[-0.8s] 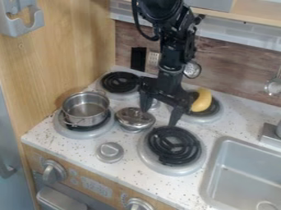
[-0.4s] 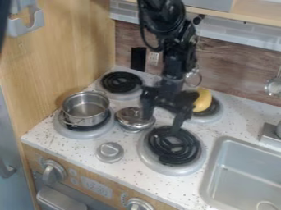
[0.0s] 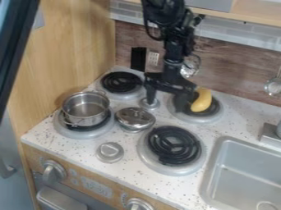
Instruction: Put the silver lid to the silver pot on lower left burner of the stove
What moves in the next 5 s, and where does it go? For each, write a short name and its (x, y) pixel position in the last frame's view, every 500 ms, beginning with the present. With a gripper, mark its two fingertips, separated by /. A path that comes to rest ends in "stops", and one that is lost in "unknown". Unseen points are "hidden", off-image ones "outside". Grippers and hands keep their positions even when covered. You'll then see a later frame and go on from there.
silver lid: (135, 118) (135, 118) (135, 118) (135, 118) (134, 118) (138, 119) (140, 107) (121, 95) (95, 96) (88, 103) (87, 103)
black robot gripper: (150, 104)/(179, 112) (142, 107)/(169, 114) (133, 110)/(158, 117) (125, 113)/(148, 119) (125, 116)/(144, 121) (132, 118)/(143, 120) (136, 109)/(143, 110) (116, 98)/(123, 98) (90, 98)/(99, 97) (81, 99)/(95, 99) (74, 92)/(97, 92)

